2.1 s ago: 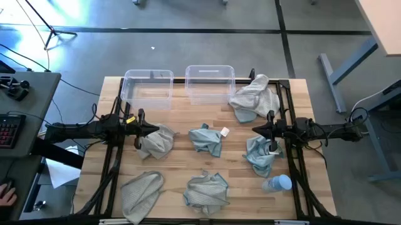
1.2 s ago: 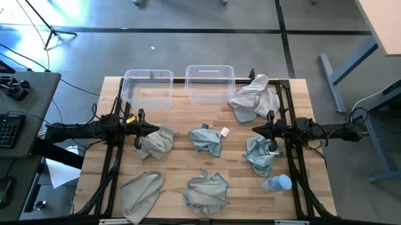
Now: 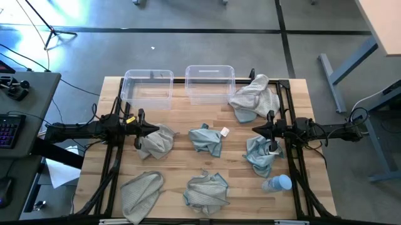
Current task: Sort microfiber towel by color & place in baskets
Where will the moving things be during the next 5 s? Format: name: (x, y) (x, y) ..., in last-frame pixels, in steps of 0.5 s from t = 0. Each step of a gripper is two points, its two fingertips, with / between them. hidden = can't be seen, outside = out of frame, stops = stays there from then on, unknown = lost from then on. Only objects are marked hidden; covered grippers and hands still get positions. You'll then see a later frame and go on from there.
grey microfiber towel: (155, 141) (155, 141) (155, 141) (155, 141) (155, 141) (155, 141) (155, 141) (154, 141) (155, 141) (169, 133) (167, 104)
robot's left gripper: (159, 129)/(159, 129) (159, 129)/(159, 129) (159, 128)/(159, 128) (162, 111)/(162, 111) (172, 106)/(172, 106) (153, 120)/(154, 120) (143, 130)/(150, 131) (142, 138)/(150, 141) (152, 140)/(153, 141) (164, 130)/(164, 130) (162, 93)/(162, 93)

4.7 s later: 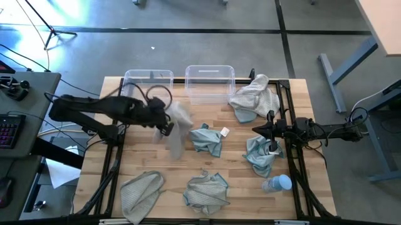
grey microfiber towel: (175, 128) (162, 89) (150, 71) (145, 82) (148, 89) (150, 92) stops
robot's left gripper: (167, 118)/(167, 118) (157, 76)/(157, 76) (135, 55)/(135, 55) (145, 76)/(145, 76) (149, 86)/(150, 86) (149, 85)/(153, 86) (151, 78)/(157, 80) (162, 88)/(163, 88) (182, 114)/(182, 114) (198, 144)/(198, 144) (185, 149)/(185, 149)
robot's right gripper: (252, 129)/(252, 129) (252, 129)/(252, 129) (252, 129)/(252, 129) (252, 129)/(252, 129) (252, 129)/(252, 129) (252, 129)/(252, 129) (252, 129)/(252, 129) (252, 129)/(252, 129) (252, 129)/(252, 129) (253, 128)/(253, 128) (248, 119)/(248, 119)

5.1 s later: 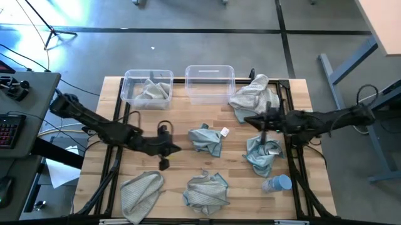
blue microfiber towel: (207, 139) (207, 139) (207, 139) (207, 140) (206, 136) (208, 103) (210, 83) (209, 87) (209, 92) stops
robot's left gripper: (181, 149)/(181, 149) (163, 150)/(163, 150) (155, 150)/(155, 150) (153, 152)/(153, 152) (156, 146)/(156, 146) (159, 139)/(159, 139) (160, 137)/(160, 137) stops
robot's right gripper: (242, 119)/(242, 119) (219, 124)/(219, 124) (211, 133)/(213, 132) (205, 141)/(213, 136) (210, 141)/(210, 140) (212, 104)/(212, 103) (215, 74)/(215, 74) (212, 84)/(216, 82) (221, 82)/(225, 80) (226, 111)/(226, 110) (228, 132)/(228, 132)

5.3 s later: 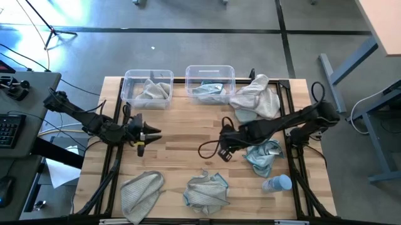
grey microfiber towel: (206, 193) (206, 193) (206, 193) (206, 193) (206, 193) (206, 193) (206, 193) (202, 184) (173, 131) (144, 77) (142, 72)
robot's left gripper: (161, 132)/(162, 136) (177, 133)/(180, 138) (194, 154)/(195, 157) (203, 171)/(205, 174) (204, 171)/(207, 179) (190, 181)/(193, 189) (192, 190)/(192, 192) (189, 169)/(189, 169) (165, 112)/(165, 112) (128, 64)/(128, 64) (130, 62)/(130, 62)
robot's right gripper: (226, 145)/(226, 145) (239, 141)/(239, 141) (244, 138)/(244, 138) (245, 139)/(245, 139) (245, 139)/(246, 139) (245, 139)/(245, 139) (244, 139)/(244, 139) (243, 137)/(243, 137) (241, 136)/(241, 136) (236, 127)/(236, 127) (237, 120)/(237, 120)

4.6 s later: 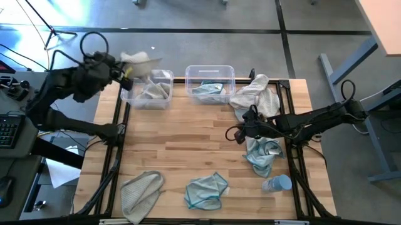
grey microfiber towel: (138, 66) (142, 74) (146, 81) (150, 89) (152, 90) (154, 91) stops
robot's left gripper: (123, 61)/(123, 61) (130, 63)/(130, 63) (147, 80)/(147, 80) (147, 88)/(148, 88) (151, 91)/(153, 91) (151, 89)/(155, 89) (145, 89)/(149, 89) (162, 113)/(165, 115) (171, 143)/(172, 145) (174, 149)/(174, 149) (167, 149)/(167, 149)
robot's right gripper: (236, 125)/(236, 125) (237, 120)/(237, 120) (237, 120)/(237, 120) (237, 121)/(237, 121) (236, 120)/(236, 120) (236, 120)/(236, 120) (236, 124)/(236, 124) (236, 128)/(236, 128) (235, 132)/(235, 132) (243, 130)/(243, 130) (259, 140)/(261, 139)

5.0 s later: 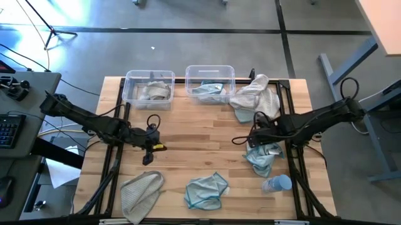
blue microfiber towel: (263, 154) (261, 156) (257, 156) (241, 152) (227, 140) (217, 94) (208, 68) (207, 79) (209, 85) stops
robot's left gripper: (167, 149)/(167, 149) (166, 150)/(166, 150) (166, 150)/(166, 150) (162, 150)/(162, 150) (156, 142)/(156, 142) (156, 141)/(156, 141) (157, 136)/(157, 136) (158, 129)/(158, 129) stops
robot's right gripper: (259, 140)/(261, 139) (257, 153)/(265, 152) (254, 158)/(262, 159) (243, 152)/(243, 152) (224, 136)/(224, 136) (215, 83)/(215, 83) (210, 43)/(210, 43) (214, 72)/(214, 72) (210, 82)/(211, 82) (206, 77)/(211, 77) (215, 86)/(218, 84)

